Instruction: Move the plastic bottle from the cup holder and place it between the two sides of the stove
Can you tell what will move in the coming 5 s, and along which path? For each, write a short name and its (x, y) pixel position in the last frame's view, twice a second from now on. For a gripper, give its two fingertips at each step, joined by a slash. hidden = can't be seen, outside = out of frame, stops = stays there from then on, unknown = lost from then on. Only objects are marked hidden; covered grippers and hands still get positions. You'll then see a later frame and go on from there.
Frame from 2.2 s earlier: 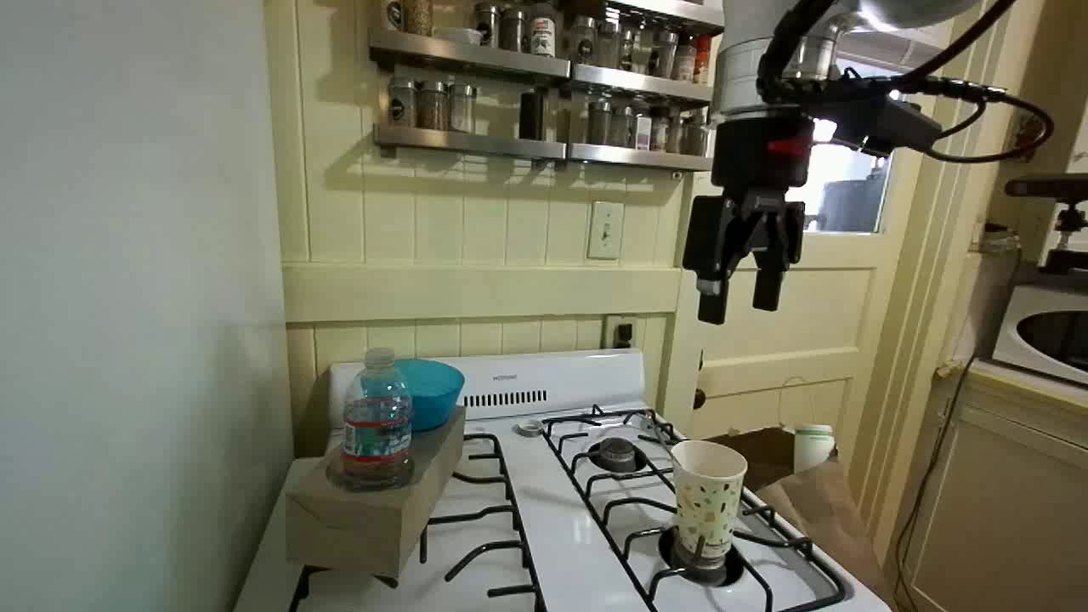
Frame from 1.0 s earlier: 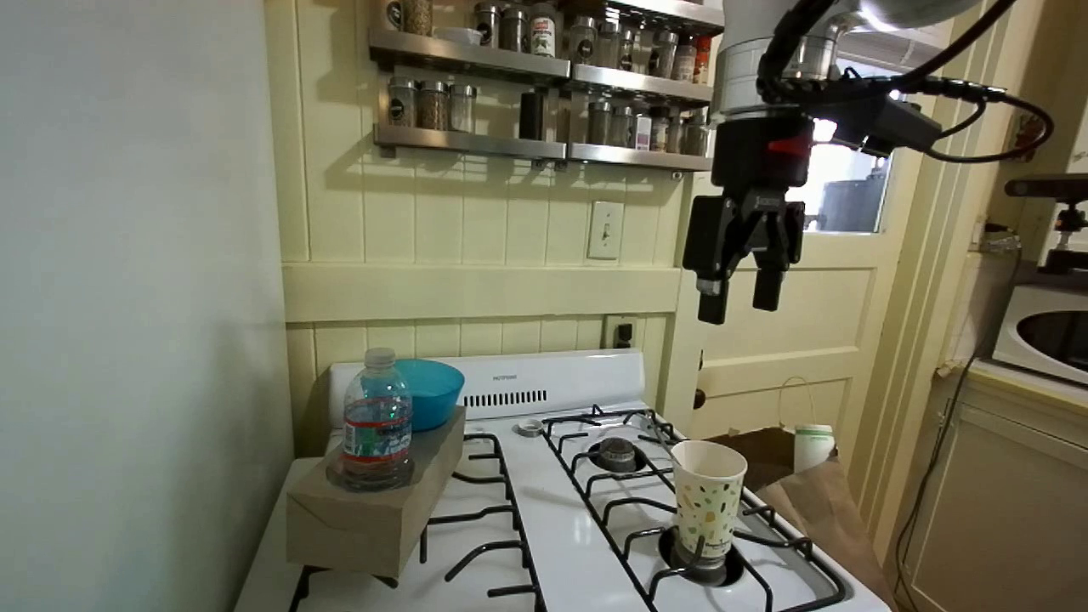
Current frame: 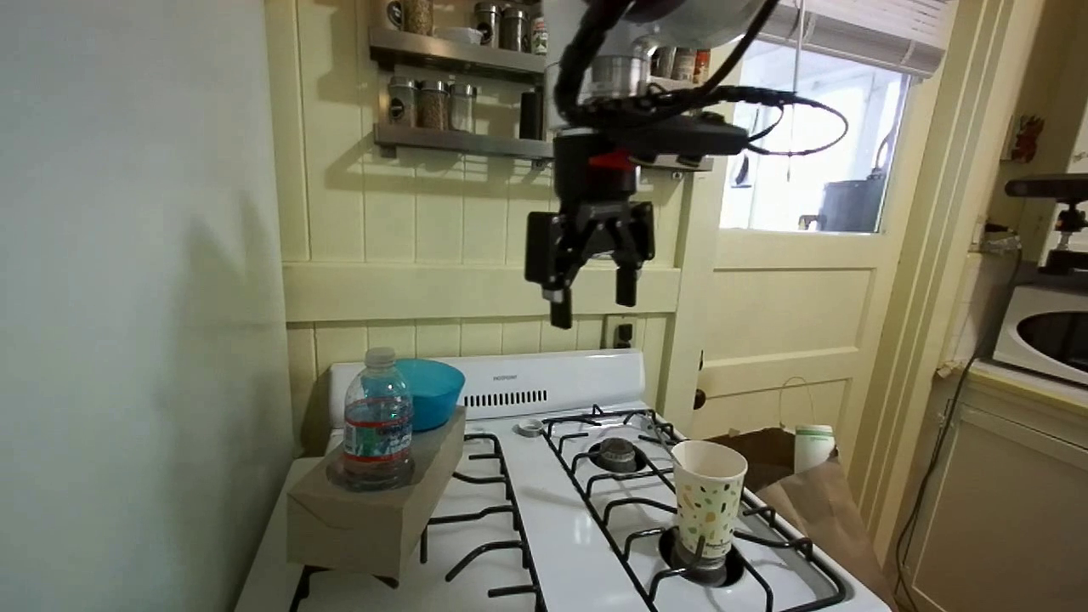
clear plastic water bottle: (377, 442) (377, 442) (377, 442) (377, 442) (377, 442) (377, 442) (379, 438) (373, 421) (363, 402) (355, 385) (354, 377)
gripper: (622, 304)/(564, 326) (554, 295)/(488, 320) (490, 296)/(412, 298) (460, 333)/(381, 341) (420, 345)/(340, 362) (396, 352)/(349, 364) (391, 351)/(364, 359) (384, 328)/(356, 336) (376, 308)/(348, 314) (367, 287)/(339, 291) (352, 263)/(324, 267)

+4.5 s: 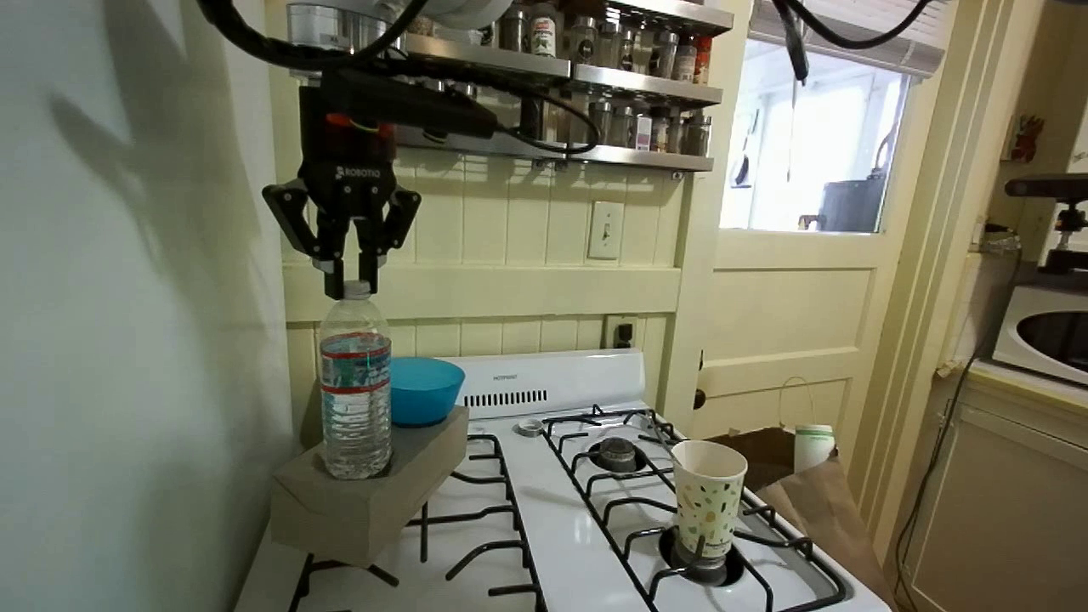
clear plastic water bottle: (355, 386) (354, 377) (354, 369) (485, 369) (542, 366) (563, 363) (583, 359) (566, 362) (551, 368) (549, 386) (543, 397)
gripper: (368, 288)/(340, 293) (353, 265)/(325, 268) (360, 254)/(329, 259) (475, 234)/(440, 239) (622, 263)/(592, 264) (599, 273)/(576, 274) (599, 285)/(578, 286) (595, 297)/(576, 302) (562, 304)/(546, 308) (563, 325)/(547, 328) (556, 338)/(541, 342)

